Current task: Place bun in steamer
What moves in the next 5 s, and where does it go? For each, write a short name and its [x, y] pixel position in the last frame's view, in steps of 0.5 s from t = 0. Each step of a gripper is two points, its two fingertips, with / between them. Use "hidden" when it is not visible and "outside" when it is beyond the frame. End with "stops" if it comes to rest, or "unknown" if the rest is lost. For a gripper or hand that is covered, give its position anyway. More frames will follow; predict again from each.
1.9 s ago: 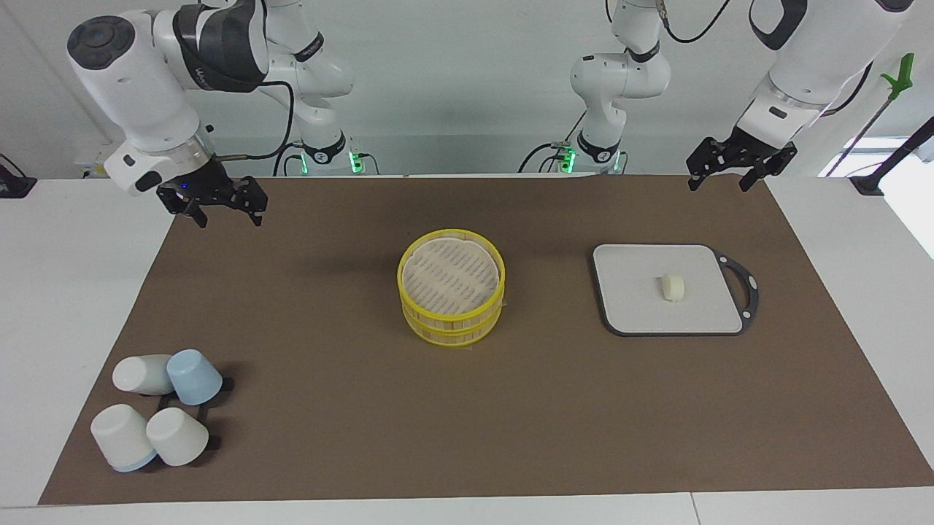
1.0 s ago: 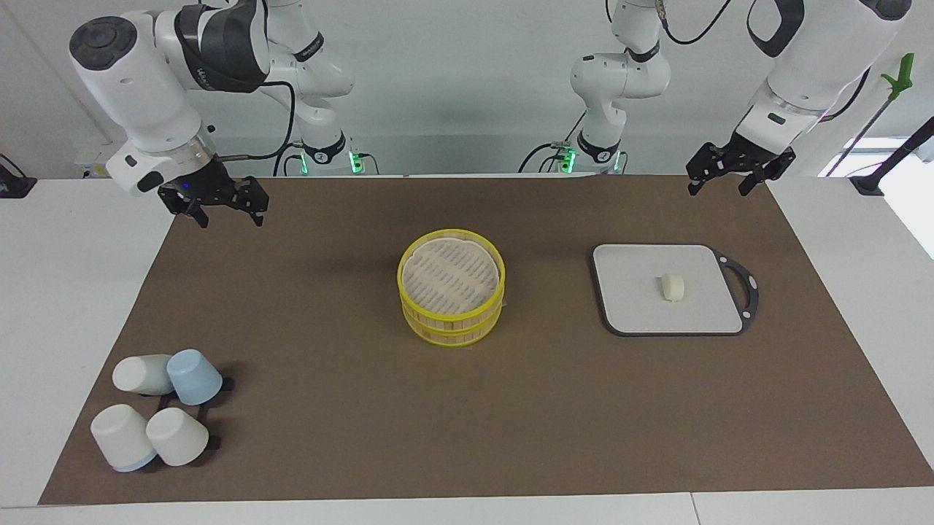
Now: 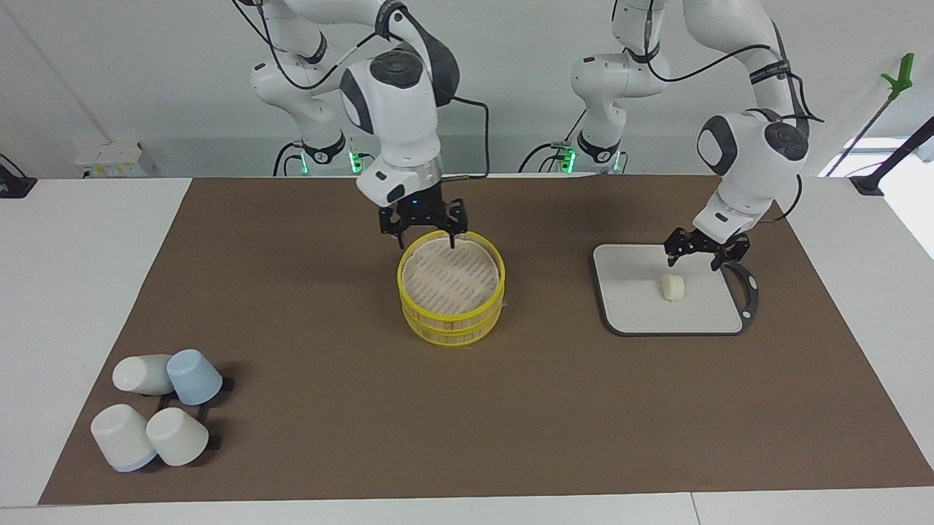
small white bun: [671, 287] [671, 287] [671, 287] [676, 290] [674, 282] [613, 281] [501, 262] [454, 264] [447, 273] stops
yellow-rimmed woven steamer lid: [451, 279] [451, 279] [451, 279] [450, 279] [413, 293] [330, 319] [252, 341] [240, 344] [238, 344] [245, 340] [315, 319]
robot's left gripper: [664, 272]/[703, 275] [653, 281]/[690, 287] [659, 289]/[678, 292] [667, 290]/[676, 291] [670, 280]/[680, 282] [570, 278]/[581, 277] [464, 259]/[475, 260] [437, 271]/[449, 272] [432, 276]/[455, 277] [448, 274]/[487, 273] [546, 247]/[589, 243]
robot's right gripper: [436, 245]/[481, 246] [486, 259]/[529, 262] [491, 263]/[530, 266] [497, 273]/[507, 274] [472, 286]/[477, 286] [368, 313]/[373, 313] [307, 323]/[312, 322] [302, 324]/[307, 323] [302, 323]/[308, 323] [302, 323]/[307, 322] [390, 305]/[395, 305]

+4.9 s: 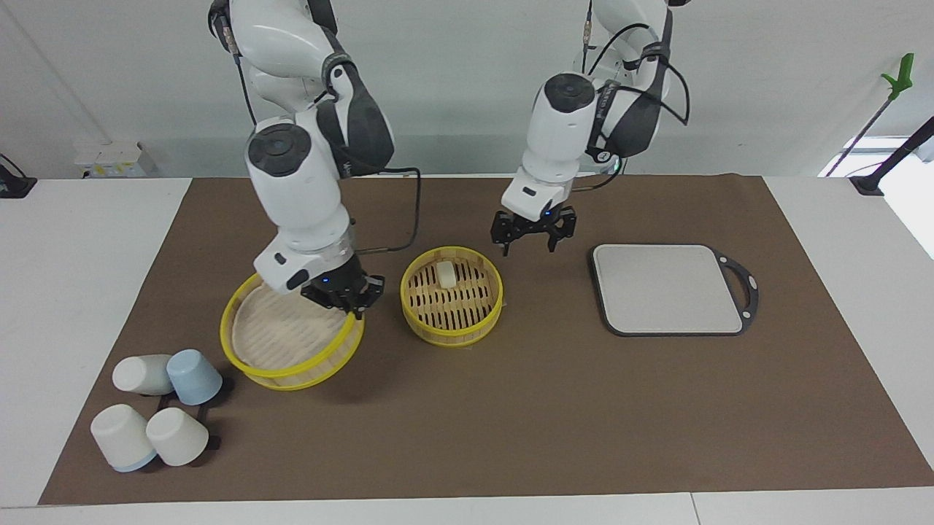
yellow-rimmed woven steamer lid: [292, 328] [421, 280] [440, 279] [447, 280] stops
robot's left gripper: [523, 250]/[565, 247] [635, 235]/[679, 231] [666, 203]/[711, 201] [678, 186]/[723, 185] stops
robot's right gripper: [366, 313]/[371, 313] [472, 283]/[477, 283] [498, 279]/[502, 279] [498, 285]/[502, 286] [500, 287]/[504, 288] [500, 286]/[504, 286] [495, 284]/[506, 285] [467, 279]/[510, 282] [346, 286]/[396, 281] [256, 250]/[308, 245] [226, 238]/[278, 235]

